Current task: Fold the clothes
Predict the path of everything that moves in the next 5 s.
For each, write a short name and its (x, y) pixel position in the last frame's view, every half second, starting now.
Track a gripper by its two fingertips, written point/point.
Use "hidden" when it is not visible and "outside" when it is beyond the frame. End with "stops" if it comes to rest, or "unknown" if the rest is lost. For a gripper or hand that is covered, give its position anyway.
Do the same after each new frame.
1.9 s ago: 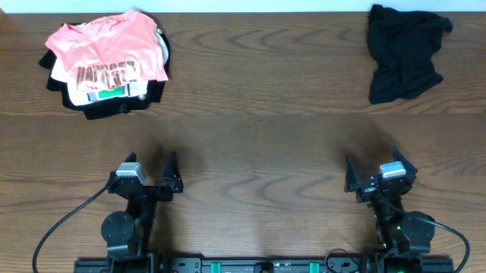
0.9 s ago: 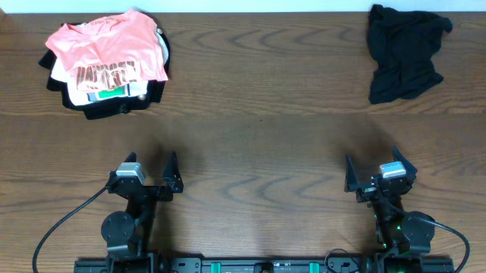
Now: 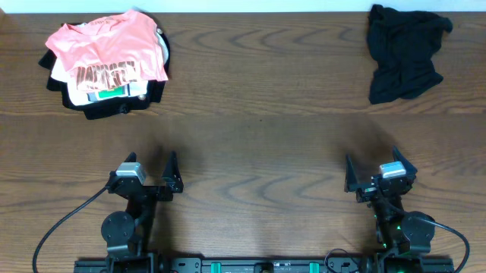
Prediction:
robot's left gripper: (136, 155)/(173, 153) (136, 155)/(173, 153) (136, 155)/(173, 153) (136, 155)/(173, 153) (136, 155)/(173, 153) (136, 155)/(173, 153) (139, 154)/(175, 153) (141, 139)/(177, 138) (149, 119)/(183, 116) (149, 118)/(183, 115) (153, 114)/(186, 111)
robot's right gripper: (349, 156)/(391, 148) (349, 156)/(391, 148) (349, 156)/(391, 148) (349, 156)/(391, 148) (349, 156)/(391, 148) (349, 156)/(391, 148) (350, 154)/(393, 146) (356, 149)/(400, 142) (361, 107)/(406, 100) (345, 101)/(384, 91) (340, 99)/(378, 85)

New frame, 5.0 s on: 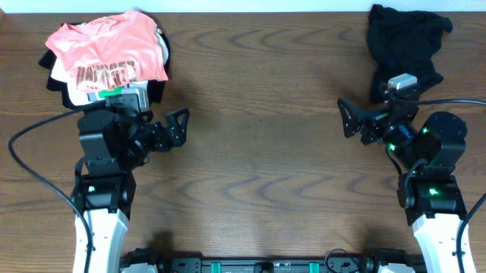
black shirt: (405, 53) (405, 53) (405, 53) (405, 53) (405, 53) (401, 53) (371, 61) (313, 91) (323, 72) (303, 83) (301, 85)
robot's left gripper: (153, 114)/(186, 111) (178, 87)/(210, 84) (191, 107)/(226, 106) (190, 112)/(224, 112) (186, 114)/(221, 114) (188, 110)/(222, 110) (187, 100)/(222, 100) (199, 99)/(233, 101) (238, 96)/(270, 108) (236, 87)/(269, 100) (251, 92)/(282, 107)
robot's right gripper: (340, 99)/(378, 85) (359, 53)/(400, 50) (382, 56)/(419, 61) (376, 71)/(398, 74) (387, 79)/(397, 82) (392, 77)/(392, 77) (380, 30)/(380, 30) (344, 24)/(344, 24) (337, 15)/(337, 15) (316, 24)/(316, 24) (318, 23)/(318, 23)

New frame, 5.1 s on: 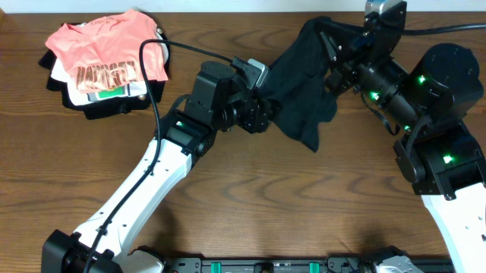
black shirt: (301, 85) (297, 89) (293, 94) (289, 99) (281, 103) (292, 111) (286, 100) (260, 128) (245, 138) (244, 127) (243, 139)
robot's left gripper: (259, 95)/(279, 105) (261, 94)/(262, 94) (246, 73)/(247, 73) (247, 84)/(247, 85) (246, 90)/(247, 91) (255, 112)/(256, 113) (257, 82)/(258, 82) (257, 97)/(258, 97) (261, 90)/(262, 90) (241, 61)/(242, 61) (238, 45)/(239, 46)
robot's right gripper: (317, 23)/(317, 23) (343, 21)/(343, 21) (391, 38)/(391, 38) (384, 63)/(385, 63) (367, 61)/(367, 61) (366, 50)/(366, 50) (368, 39)/(368, 39) (352, 62)/(373, 59) (318, 100)/(340, 92) (287, 124)/(306, 113) (268, 136)/(284, 123)

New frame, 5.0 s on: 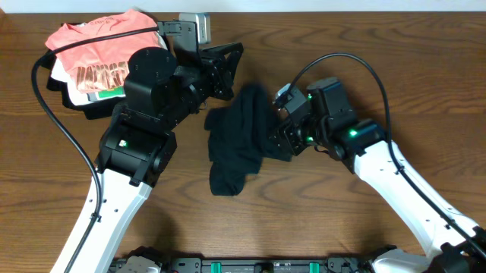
black shirt: (243, 139) (243, 141) (243, 144) (243, 144) (251, 135) (273, 112) (291, 105) (293, 105) (296, 105) (298, 104) (300, 104)
robot's left gripper: (238, 45)/(239, 46) (233, 66)/(233, 66) (206, 107)/(207, 107) (200, 107)/(201, 107) (199, 106)/(200, 106) (202, 107)/(203, 107) (234, 124)/(235, 124) (273, 141)/(274, 141) (272, 151)/(286, 150) (273, 152)/(288, 149) (280, 146)/(295, 143)
robot's right gripper: (268, 136)/(284, 123) (268, 135)/(285, 123) (255, 138)/(269, 134) (245, 141)/(255, 140) (257, 132)/(257, 132) (323, 56)/(323, 56) (341, 57)/(341, 57) (348, 55)/(348, 55) (352, 55)/(352, 55) (355, 55)/(355, 55) (358, 55)/(359, 55)

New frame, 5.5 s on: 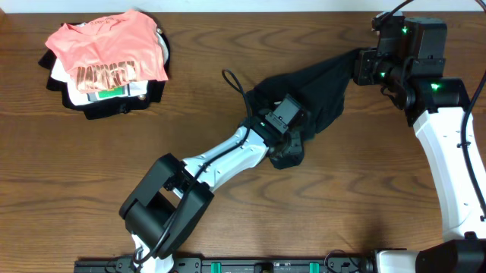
black shirt: (302, 103) (304, 101) (308, 94) (324, 101) (350, 111) (349, 112) (349, 112) (350, 112) (340, 106) (305, 103) (268, 109)
robot's left gripper: (284, 146)/(296, 144) (288, 146)/(288, 146) (254, 94)/(255, 94) (225, 59)/(225, 59) (251, 95)/(273, 95) (289, 124)/(311, 129) (302, 131)/(322, 139) (304, 135)/(312, 138) (293, 121)/(294, 121) (228, 53)/(229, 53) (220, 58)/(220, 58)
robot's right gripper: (358, 55)/(359, 54) (359, 55)/(359, 54) (375, 57)/(375, 57) (394, 47)/(395, 47) (396, 52)/(397, 52) (392, 55)/(393, 55) (391, 56)/(392, 56) (391, 57)/(392, 57) (390, 60)/(391, 60) (389, 60)/(392, 60) (391, 78)/(391, 78)

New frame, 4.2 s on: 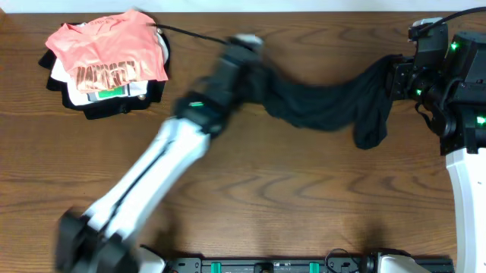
black shirt: (328, 99) (290, 105) (253, 111) (253, 112) (254, 113) (254, 113) (254, 113) (259, 107) (271, 91) (351, 124) (381, 132)
robot's left gripper: (259, 74)/(260, 74) (224, 58)/(225, 58) (219, 59)/(220, 59) (218, 62)/(219, 62) (222, 65)/(223, 65) (222, 65)/(223, 65) (221, 68)/(222, 68) (218, 62)/(219, 62) (190, 45)/(191, 44) (156, 68)/(157, 68) (192, 86)/(193, 86)
robot's right gripper: (390, 60)/(391, 60) (389, 65)/(390, 65) (377, 92)/(382, 92) (341, 106)/(352, 108) (331, 105)/(341, 106) (325, 107)/(334, 107) (320, 105)/(326, 105) (324, 101)/(324, 101) (390, 41)/(390, 41) (437, 82)/(437, 82) (437, 84)/(437, 84)

